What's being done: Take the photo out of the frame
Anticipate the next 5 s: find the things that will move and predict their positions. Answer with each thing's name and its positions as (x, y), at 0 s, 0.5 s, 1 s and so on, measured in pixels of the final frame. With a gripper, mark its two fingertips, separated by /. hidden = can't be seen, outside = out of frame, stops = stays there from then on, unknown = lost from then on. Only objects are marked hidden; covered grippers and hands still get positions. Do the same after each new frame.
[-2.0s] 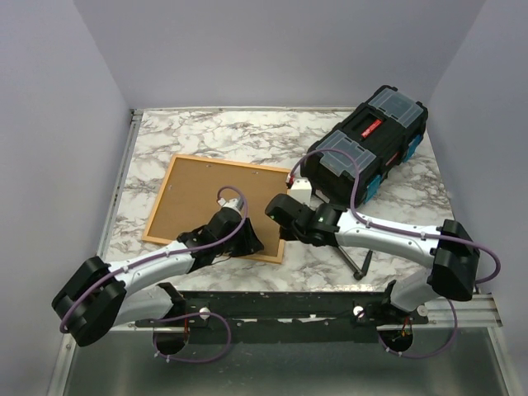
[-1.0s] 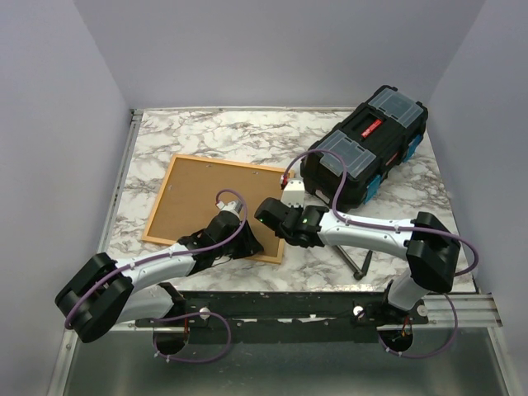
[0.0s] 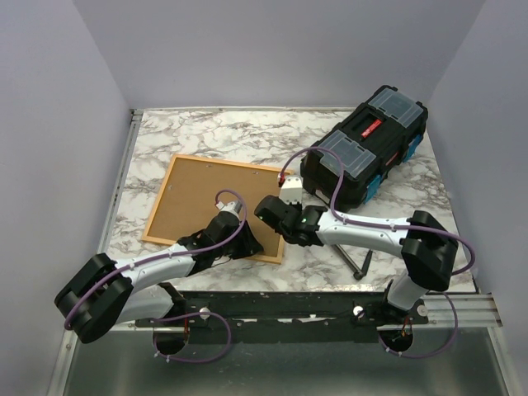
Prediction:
yellow-handled screwdriver: hidden hidden hidden hidden hidden hidden (332, 249) (319, 253) (313, 245) (313, 237) (312, 237)
robot's left gripper: (256, 249)/(263, 248) (255, 250)/(262, 249) (254, 249)/(261, 248) (257, 243)/(264, 242) (257, 243)/(265, 242) (273, 249)/(283, 249) (276, 249)/(286, 249) (276, 248)/(286, 248) (273, 247)/(283, 247) (269, 246)/(280, 246) (266, 247)/(276, 247)
robot's right gripper: (283, 218)/(287, 218) (281, 214)/(286, 213) (305, 210)/(310, 210) (326, 228)/(331, 228) (327, 243)/(332, 245) (330, 244)/(335, 247) (331, 251)/(338, 256) (329, 252)/(338, 258) (310, 243)/(322, 246) (301, 216)/(312, 218) (288, 229)/(312, 225)

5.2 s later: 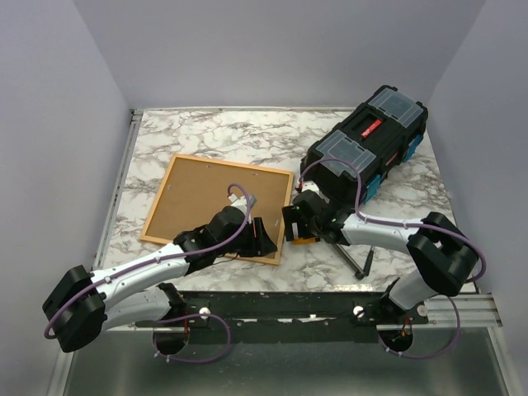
yellow-handled screwdriver: (310, 239) (312, 248) (325, 256) (334, 256) stops
robot's left gripper: (266, 248)/(277, 248) (266, 248)/(277, 248) (266, 248)/(277, 248) (266, 248)/(277, 248) (255, 242)/(271, 241) (210, 247)/(230, 232) (205, 263)/(218, 239) (215, 269)/(223, 245) (222, 268)/(225, 243) (219, 252)/(219, 235) (211, 247)/(211, 241)
robot's right gripper: (287, 232)/(311, 226) (294, 239)/(312, 237) (301, 244)/(318, 244) (305, 248)/(323, 248) (291, 238)/(317, 235) (252, 258)/(272, 239) (248, 265)/(257, 251) (251, 260)/(255, 253) (249, 257)/(249, 257) (242, 260)/(243, 259) (234, 261)/(239, 252)

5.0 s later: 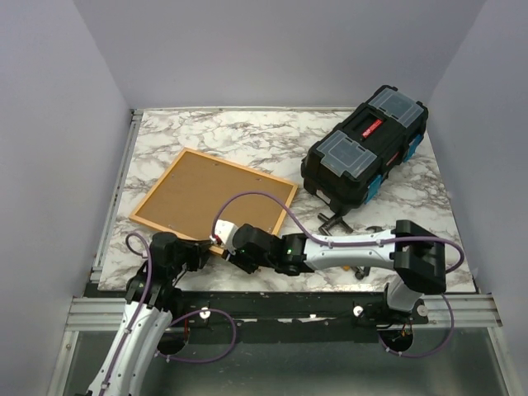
orange wooden picture frame: (221, 201) (203, 206) (196, 209) (191, 212) (188, 214) (186, 214) (189, 215) (186, 220) (181, 229) (182, 221) (182, 218)
sunset photo with brown backing board: (221, 201) (203, 206) (196, 209) (191, 212) (188, 214) (186, 214) (189, 215) (186, 220) (181, 229) (182, 221) (182, 218)
robot's left gripper: (211, 247)/(211, 241) (197, 249)/(197, 243) (189, 248)/(190, 240) (186, 251)/(187, 244) (184, 251)/(185, 243) (185, 249)/(185, 241) (162, 244)/(168, 212) (122, 236)/(132, 208) (103, 235)/(113, 208) stops
robot's right gripper: (234, 261)/(239, 251) (248, 265)/(257, 232) (259, 264)/(266, 233) (241, 256)/(245, 237) (233, 253)/(237, 235) (230, 239)/(231, 234) (235, 243)/(236, 236) (236, 243)/(236, 235) (236, 248)/(236, 240) (234, 244)/(235, 235) (237, 210)/(239, 205)

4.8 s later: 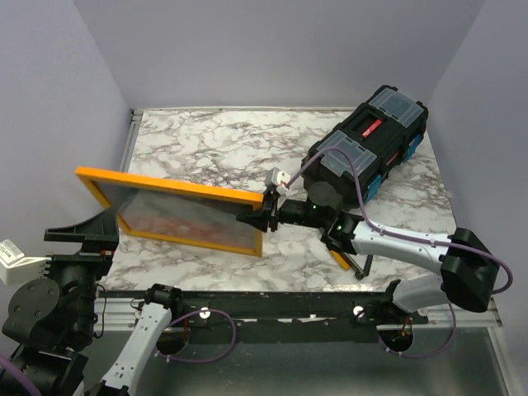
orange wooden picture frame: (183, 216) (179, 222) (177, 239) (179, 238) (184, 237) (186, 233) (191, 229) stops
sunset photo with brown backing board: (183, 216) (179, 222) (177, 239) (179, 238) (184, 237) (186, 233) (191, 229) (191, 229) (191, 230) stops
robot's left gripper: (100, 235)/(110, 208) (100, 235)/(111, 207) (105, 234)/(116, 206) (110, 233)/(123, 206) (114, 232)/(127, 205) (117, 231)/(130, 204) (127, 228)/(144, 202) (166, 219)/(189, 202) (175, 231)/(199, 213) (176, 253)/(196, 229) (171, 254)/(190, 226)
robot's right gripper: (236, 219)/(238, 212) (237, 215)/(238, 211) (234, 216)/(235, 215) (236, 214)/(239, 215) (240, 215)/(243, 217) (241, 209)/(245, 211) (248, 190)/(269, 189) (253, 205)/(279, 200) (252, 230)/(274, 229) (261, 232)/(266, 232) (260, 231)/(265, 231)

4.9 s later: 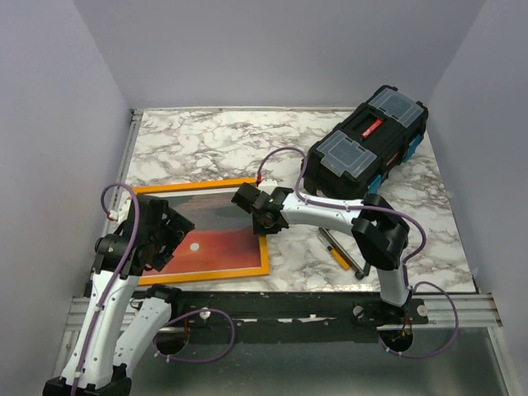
orange wooden picture frame: (195, 229) (187, 219) (193, 171) (199, 174) (199, 174) (197, 157) (204, 148) stops
robot's left gripper: (171, 254)/(191, 226) (164, 245)/(184, 216) (184, 237)/(201, 208) (197, 223)/(210, 194) (205, 220)/(212, 196) (206, 202)/(207, 200) (212, 188)/(212, 184) (214, 177)/(214, 173) (214, 177)/(214, 172) (215, 184)/(218, 163) (203, 193)/(219, 171)
robot's right gripper: (261, 231)/(266, 231) (254, 219)/(260, 220) (255, 182)/(260, 183) (259, 176)/(264, 177) (259, 175)/(264, 176) (256, 172)/(264, 173) (262, 145)/(290, 148) (291, 170)/(320, 172) (299, 199)/(326, 200) (282, 223)/(307, 220) (267, 234)/(290, 232)

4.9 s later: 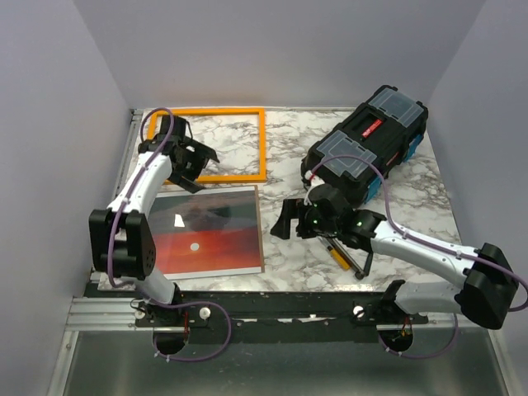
robot's left gripper: (204, 186)/(217, 162) (215, 235)/(238, 226) (221, 242)/(243, 237) (216, 246)/(237, 239) (217, 244)/(238, 237) (217, 244)/(238, 237) (217, 244)/(239, 236) (217, 243)/(239, 235) (214, 246)/(236, 238) stops
robot's right gripper: (273, 231)/(296, 229) (259, 241)/(278, 240) (258, 243)/(271, 246) (254, 244)/(263, 248) (253, 243)/(263, 246) (252, 238)/(263, 241) (251, 238)/(262, 242) (249, 236)/(258, 241) (247, 240)/(257, 245) (250, 241)/(261, 244) (250, 244)/(260, 247)

